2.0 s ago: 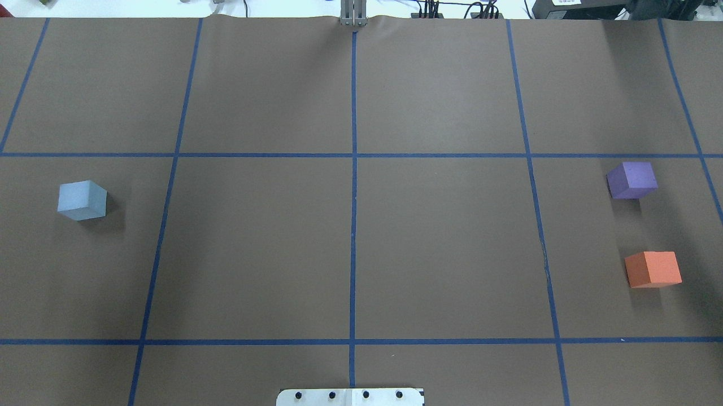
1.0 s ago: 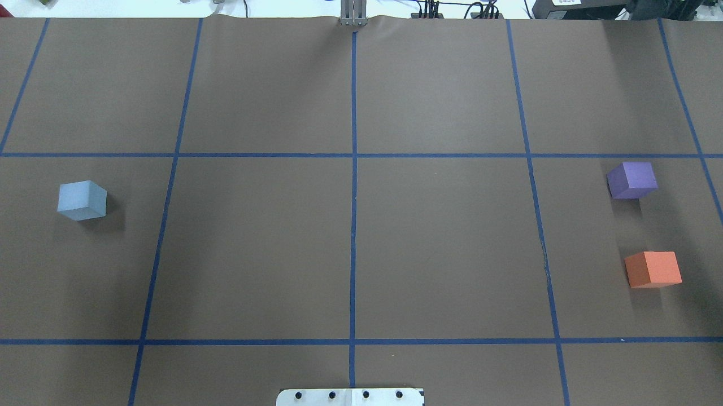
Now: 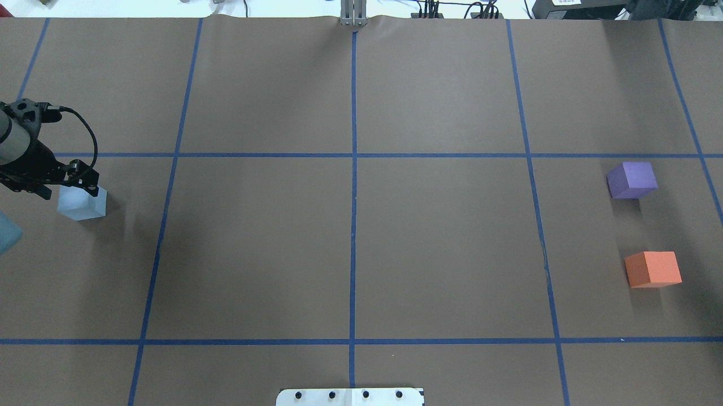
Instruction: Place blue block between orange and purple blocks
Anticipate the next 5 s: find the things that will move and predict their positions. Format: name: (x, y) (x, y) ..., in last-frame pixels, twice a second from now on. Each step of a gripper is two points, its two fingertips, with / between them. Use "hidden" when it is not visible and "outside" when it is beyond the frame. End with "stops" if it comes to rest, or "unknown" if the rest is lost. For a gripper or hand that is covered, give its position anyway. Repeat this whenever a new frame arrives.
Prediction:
light blue block: (82, 200) (94, 194) (105, 188) (140, 184) (277, 185) (392, 198) (435, 210) hidden hidden (439, 219) (439, 219)
robot's left gripper: (50, 195)/(95, 192) (60, 200)/(103, 199) (71, 205)/(106, 205) (124, 180)/(151, 180) (270, 189)/(299, 190) (392, 196)/(421, 197) (426, 211)/(454, 213) (421, 219)/(460, 223) (434, 194)/(480, 197) (375, 160)/(423, 160) (260, 140)/(308, 139)
robot's right gripper: outside outside outside outside outside outside outside outside outside (679, 165)/(714, 162) (540, 169)/(577, 176)

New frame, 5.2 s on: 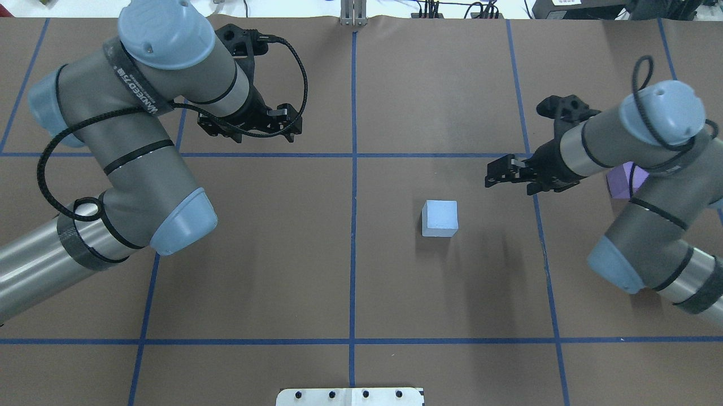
light blue block: (439, 219) (439, 219) (439, 219) (439, 219) (482, 218) (549, 216) (617, 214) (648, 215) (648, 218) (647, 221) (643, 226)
robot's right gripper: (492, 181)/(531, 188) (433, 202)/(474, 206) (425, 211)/(466, 214) (417, 215)/(456, 217) (425, 216)/(451, 217) (495, 201)/(522, 203) (602, 208)/(630, 207) (636, 215)/(662, 216) (637, 217)/(663, 218) (629, 220)/(654, 221) (623, 225)/(648, 225)

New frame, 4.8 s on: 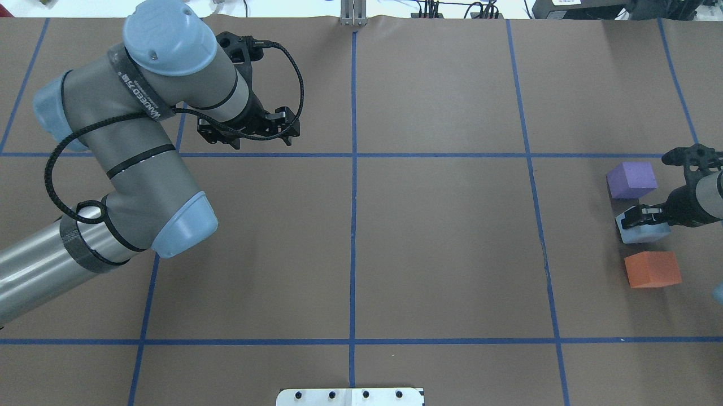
robot's left gripper: (241, 144)/(288, 141) (241, 143)/(288, 140) (241, 142)/(288, 139) (169, 159)/(218, 160) (57, 161)/(107, 174) outside outside outside outside outside outside
robot's right gripper: (624, 224)/(649, 224) (622, 225)/(653, 225) (628, 214)/(667, 213) (682, 184)/(721, 187) outside outside outside outside outside outside outside

